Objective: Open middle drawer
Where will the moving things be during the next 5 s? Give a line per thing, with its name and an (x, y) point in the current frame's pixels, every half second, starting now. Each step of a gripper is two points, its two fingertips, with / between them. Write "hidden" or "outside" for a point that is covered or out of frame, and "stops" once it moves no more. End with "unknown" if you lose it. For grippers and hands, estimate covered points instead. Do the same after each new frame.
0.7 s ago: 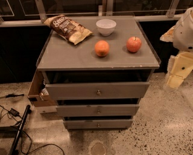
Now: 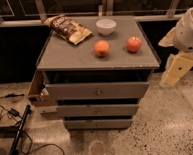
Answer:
robot gripper: (159, 45)/(163, 85) (152, 67)/(152, 82) (141, 84)/(141, 89) (135, 94)/(135, 98) (131, 105)/(131, 108) (125, 112)/(125, 115) (122, 115)/(122, 118) (120, 117)/(120, 120) (120, 119)/(119, 121) (121, 116)/(120, 125) (123, 105)/(120, 134)

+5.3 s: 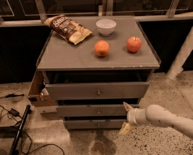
gray drawer with metal knob: (98, 108) (98, 108) (98, 108) (98, 108) (98, 108) (98, 108) (98, 108) (98, 109) (98, 110) (98, 112) (97, 114)
robot gripper: (124, 102)/(120, 134) (122, 101)/(119, 132) (120, 101)/(117, 131) (118, 99)/(115, 128) (117, 99)/(114, 126) (116, 99)/(113, 126) (115, 100)/(113, 126) (116, 101)/(115, 127) (118, 103)/(117, 130) (121, 107)/(123, 134) (125, 112)/(129, 139)

